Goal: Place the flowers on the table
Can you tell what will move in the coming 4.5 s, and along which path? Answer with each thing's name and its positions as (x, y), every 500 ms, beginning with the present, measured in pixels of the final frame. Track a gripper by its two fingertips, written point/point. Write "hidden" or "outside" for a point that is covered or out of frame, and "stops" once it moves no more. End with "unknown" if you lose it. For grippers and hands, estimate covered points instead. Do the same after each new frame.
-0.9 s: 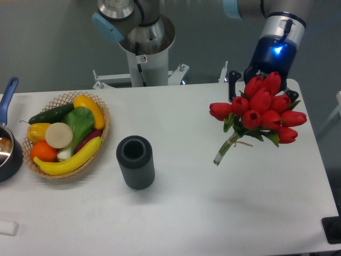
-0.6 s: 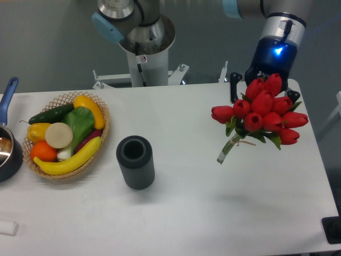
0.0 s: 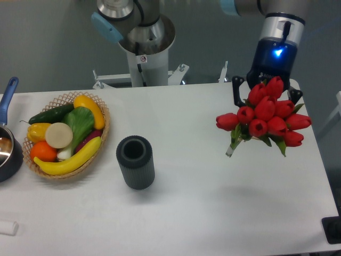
red tulip bouquet: (264, 119) (254, 133) (242, 153) (233, 170) (229, 181) (226, 191) (225, 194) stops
gripper: (263, 134)/(242, 128) (260, 141)/(240, 137) (253, 149)/(235, 146) (247, 163)/(232, 158) (244, 170)/(229, 165) (235, 184)/(221, 178) (241, 186)/(216, 176) (264, 181)/(232, 172) (280, 157)/(247, 145) (295, 125)/(265, 110)

